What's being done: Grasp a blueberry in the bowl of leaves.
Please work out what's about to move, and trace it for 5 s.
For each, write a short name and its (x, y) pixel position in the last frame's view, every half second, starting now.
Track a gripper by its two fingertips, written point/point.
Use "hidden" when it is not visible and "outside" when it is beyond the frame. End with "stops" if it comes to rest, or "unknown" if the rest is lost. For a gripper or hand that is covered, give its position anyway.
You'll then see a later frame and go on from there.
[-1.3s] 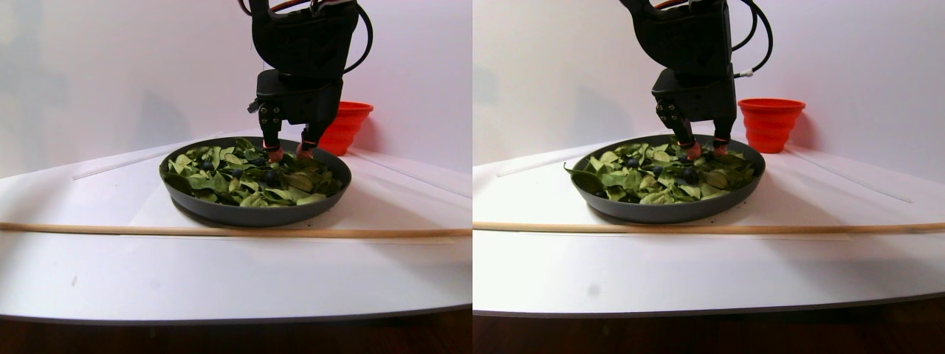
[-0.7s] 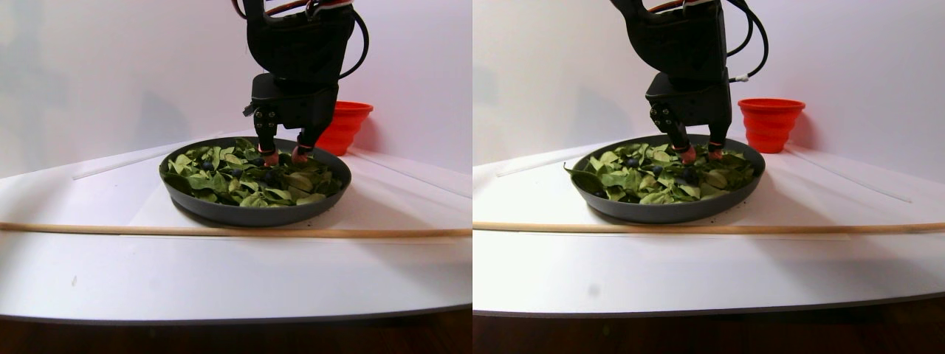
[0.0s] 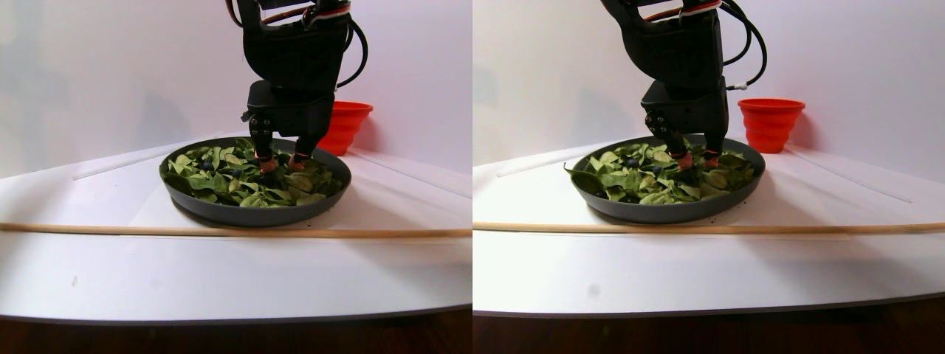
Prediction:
black gripper with red fingertips: (267, 171)/(297, 170) (259, 172)/(289, 171) (252, 174)/(283, 174) (250, 177)/(281, 178) stops

